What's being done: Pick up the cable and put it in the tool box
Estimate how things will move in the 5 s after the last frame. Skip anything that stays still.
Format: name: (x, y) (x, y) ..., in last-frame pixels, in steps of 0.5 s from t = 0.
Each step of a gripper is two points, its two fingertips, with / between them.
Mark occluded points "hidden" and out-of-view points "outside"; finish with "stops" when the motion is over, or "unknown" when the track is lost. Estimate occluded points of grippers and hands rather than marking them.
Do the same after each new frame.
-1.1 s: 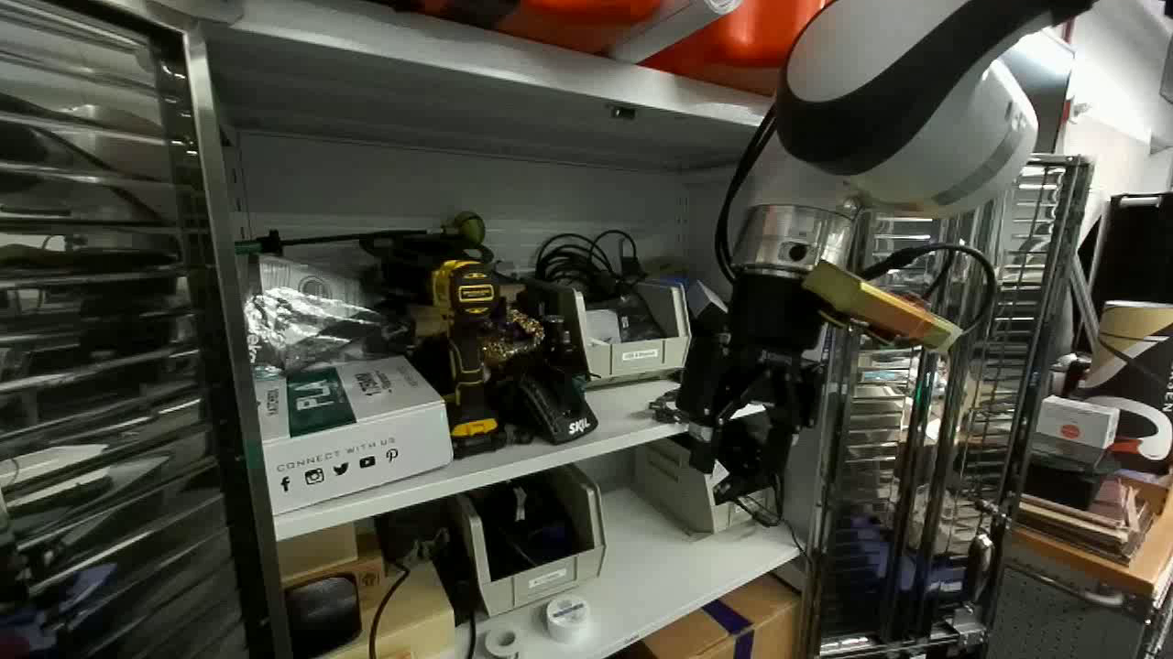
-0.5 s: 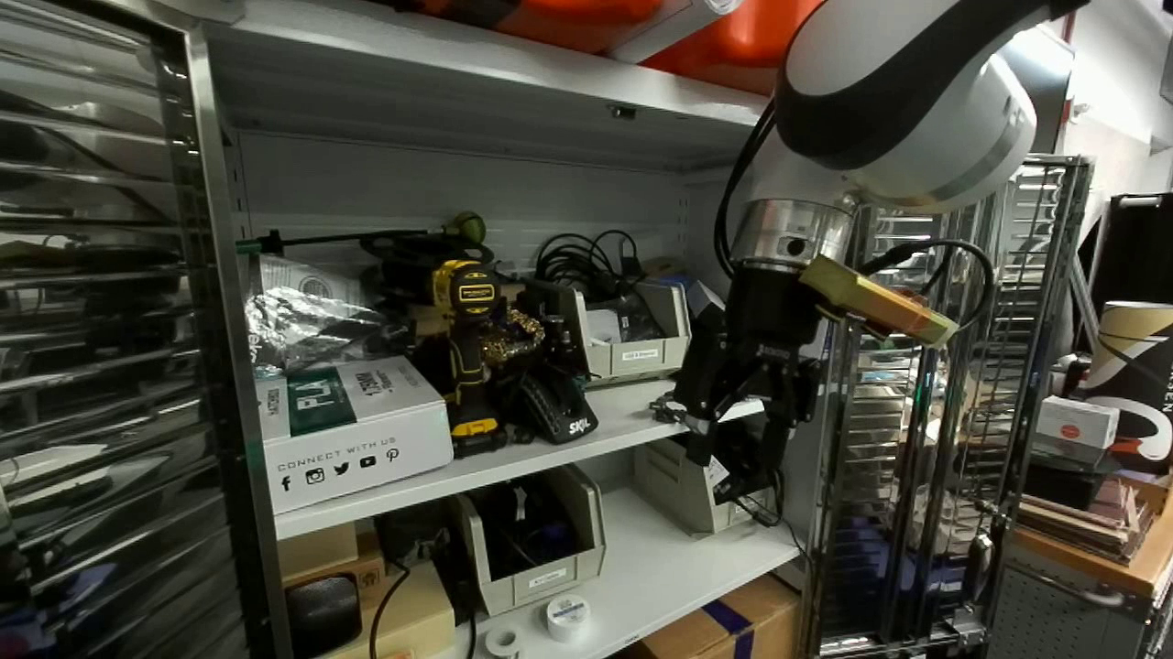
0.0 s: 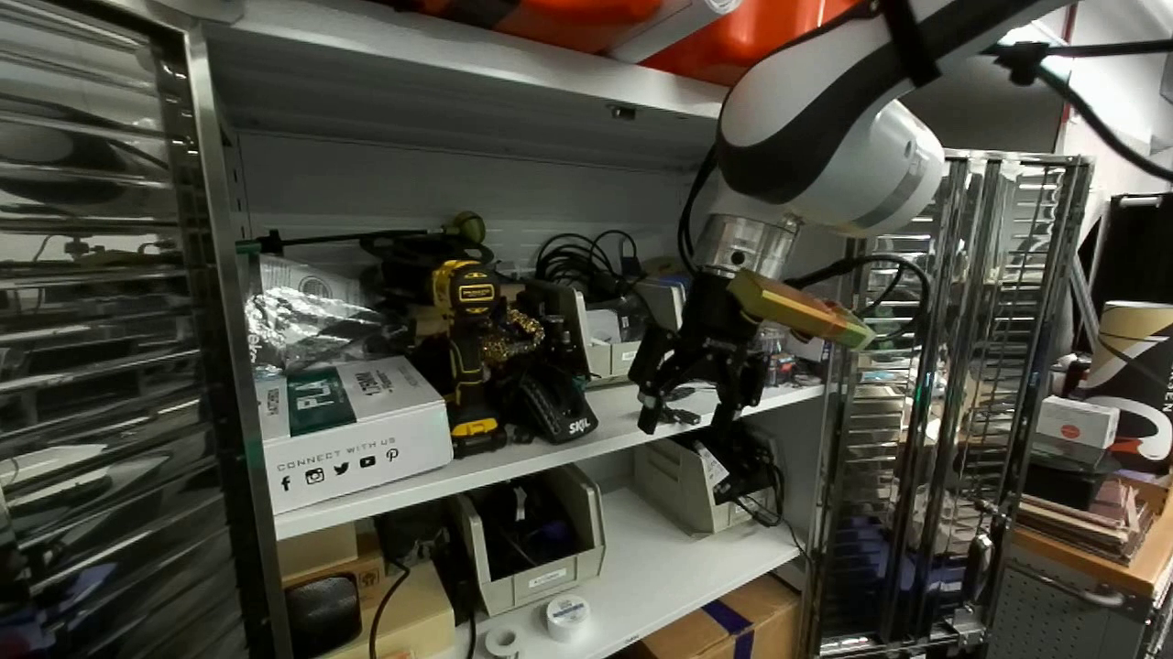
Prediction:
short black cable: (691, 405) (691, 405) (691, 405) (691, 405) (691, 405) (691, 405) (690, 404) (686, 403) (666, 393) (642, 370) (625, 335)
gripper: (714, 439)/(649, 433) (680, 411)/(617, 401) (686, 387)/(626, 377) (682, 404)/(625, 396) (687, 392)/(632, 386) (688, 401)/(633, 398) (681, 407)/(651, 407) (666, 408)/(661, 408) (650, 397)/(645, 397) (632, 361)/(627, 359) (624, 314)/(619, 312)

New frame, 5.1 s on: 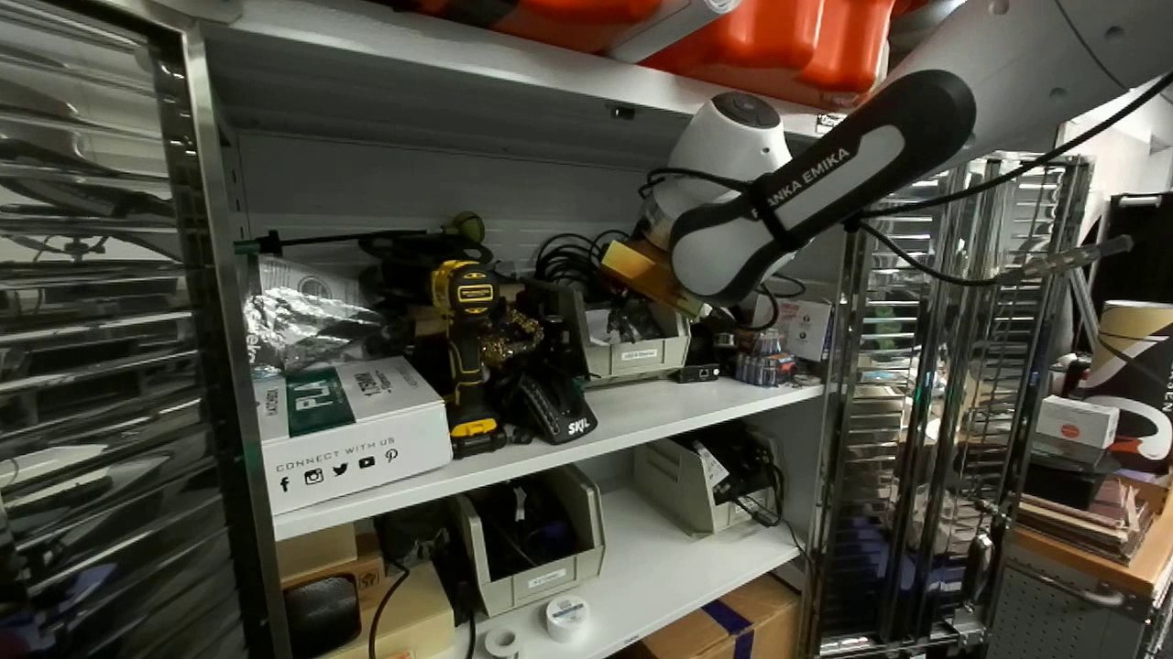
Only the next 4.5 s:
short black cable: (621, 326) (606, 303) hidden hidden hidden hidden hidden hidden hidden (614, 309)
gripper: (620, 305)/(616, 303) (604, 277)/(600, 274) (580, 262)/(576, 259) (583, 268)/(579, 265) (590, 275)/(568, 264) (604, 262)/(558, 241) (589, 276)/(540, 253) (601, 317)/(541, 293) (720, 335)/(650, 311) (804, 342)/(733, 322)

